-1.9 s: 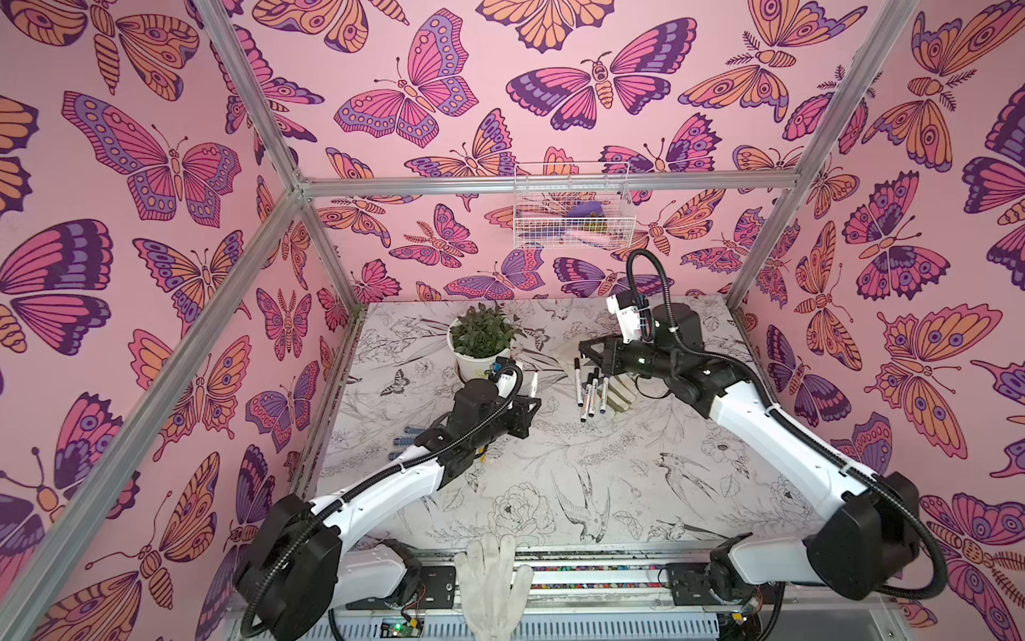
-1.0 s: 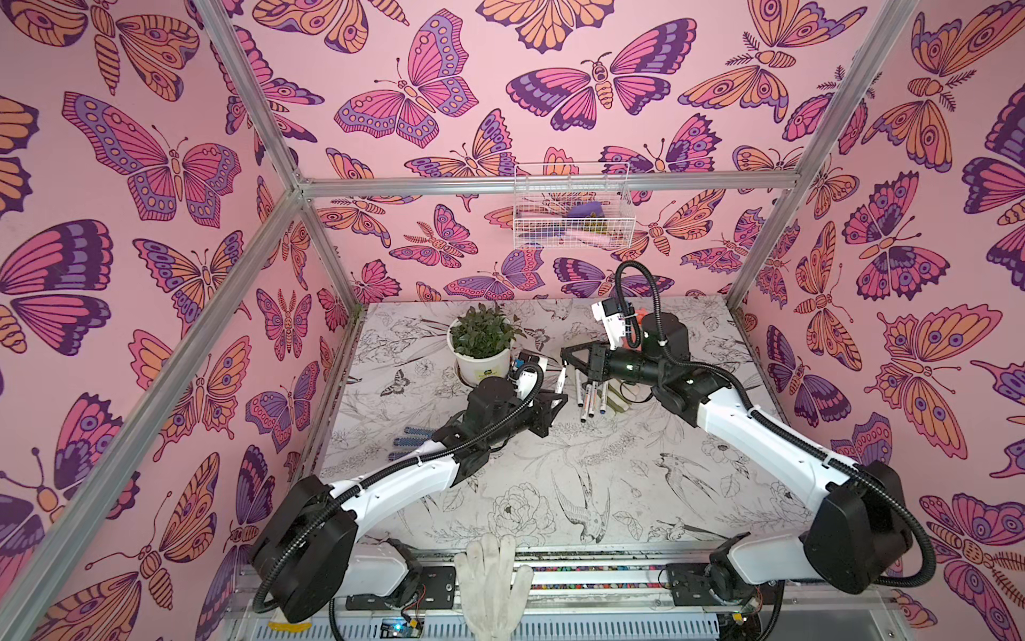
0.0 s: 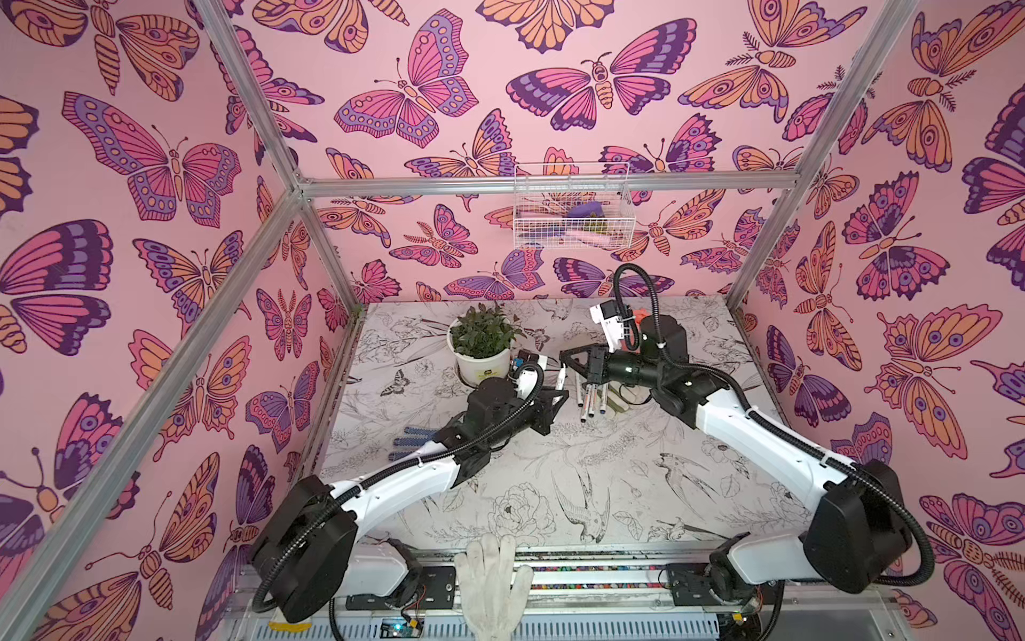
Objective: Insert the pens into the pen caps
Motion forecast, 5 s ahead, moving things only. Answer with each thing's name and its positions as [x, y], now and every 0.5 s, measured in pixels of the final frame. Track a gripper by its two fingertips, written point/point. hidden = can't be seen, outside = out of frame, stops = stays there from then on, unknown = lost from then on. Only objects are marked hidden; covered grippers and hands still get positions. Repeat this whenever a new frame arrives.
white marker pen: [559, 383] [565, 370] [564, 359] [556, 357] [557, 366] [561, 369] [563, 354] [562, 340] [565, 343] [570, 350] [572, 352]
black pen cap: [562, 359] [568, 347] [567, 338] [559, 339] [560, 349] [562, 351] [563, 335] [565, 323] [572, 332] [577, 339] [581, 343]
left gripper: [554, 391]/[565, 393] [560, 376]/[571, 377] [559, 365]/[570, 366] [551, 363]/[561, 365] [553, 368]/[565, 369] [557, 369]/[569, 371] [559, 359]/[570, 361] [559, 345]/[569, 348] [561, 346]/[570, 351] [566, 352]/[576, 357] [567, 354]/[577, 359]
right gripper: [559, 354]/[562, 361] [566, 341]/[568, 349] [568, 341]/[569, 352] [571, 351]/[567, 365] [570, 342]/[563, 355] [560, 337]/[557, 347] [560, 325]/[559, 333] [560, 319]/[562, 327] [570, 330]/[570, 338] [576, 337]/[576, 344] [579, 340]/[579, 347]

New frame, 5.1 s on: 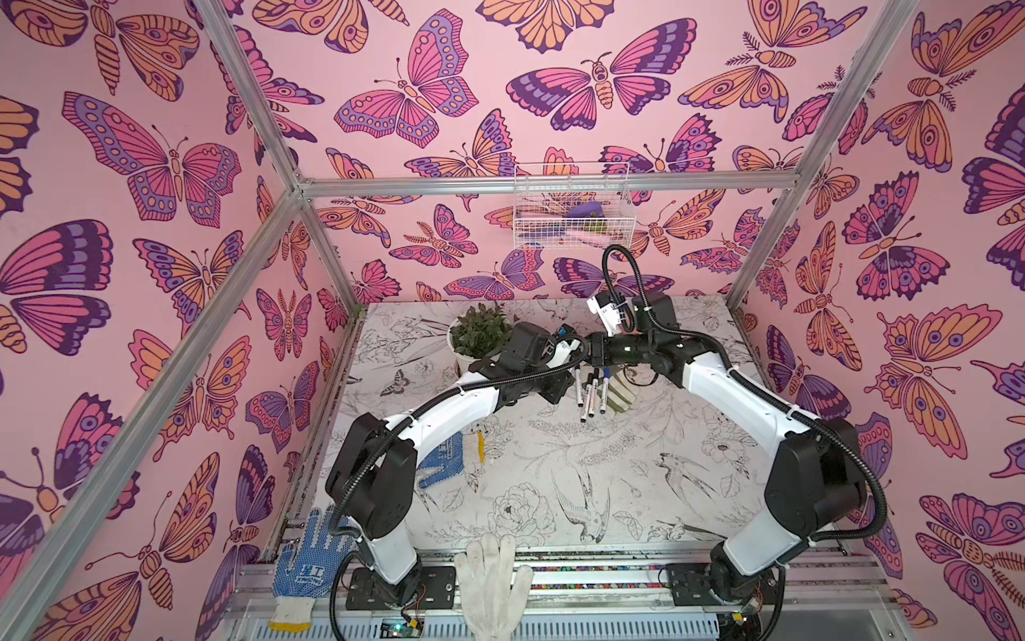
white marker pen: [572, 353] [576, 359] [572, 362] hidden hidden hidden hidden hidden hidden hidden [516, 383]
black pen cap: [581, 343] [583, 347] [575, 345] hidden hidden hidden hidden hidden hidden hidden [522, 365]
left gripper: [567, 354]/[577, 359] [571, 362]/[581, 366] [567, 367]/[578, 368] [562, 359]/[571, 367] [569, 368]/[575, 376] [572, 369]/[579, 377] [573, 372]/[580, 380] [575, 370]/[581, 378] [576, 370]/[583, 378] [574, 381]/[579, 390] [470, 389]/[484, 387]
right gripper: [580, 340]/[580, 348] [581, 344]/[583, 351] [592, 343]/[596, 354] [624, 328]/[632, 342] [626, 332]/[634, 345] [624, 340]/[632, 350] [619, 349]/[625, 358] [588, 355]/[593, 363] [585, 357]/[591, 365] [589, 354]/[594, 362] [658, 384]/[652, 406]

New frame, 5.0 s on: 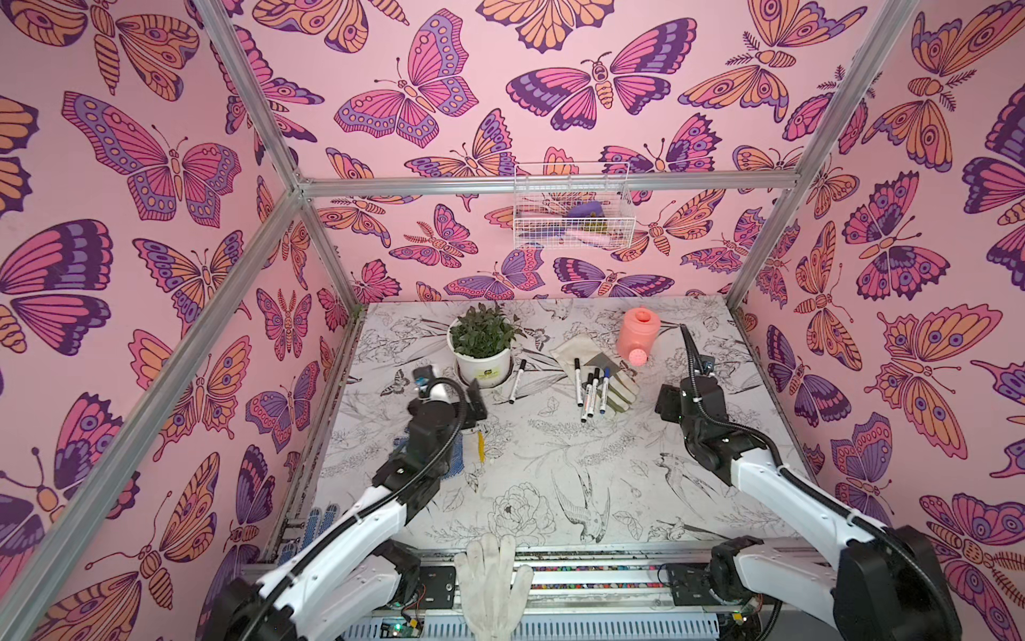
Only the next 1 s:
left gripper: [463, 389]/[477, 386] [443, 394]/[460, 391] [424, 398]/[442, 396]

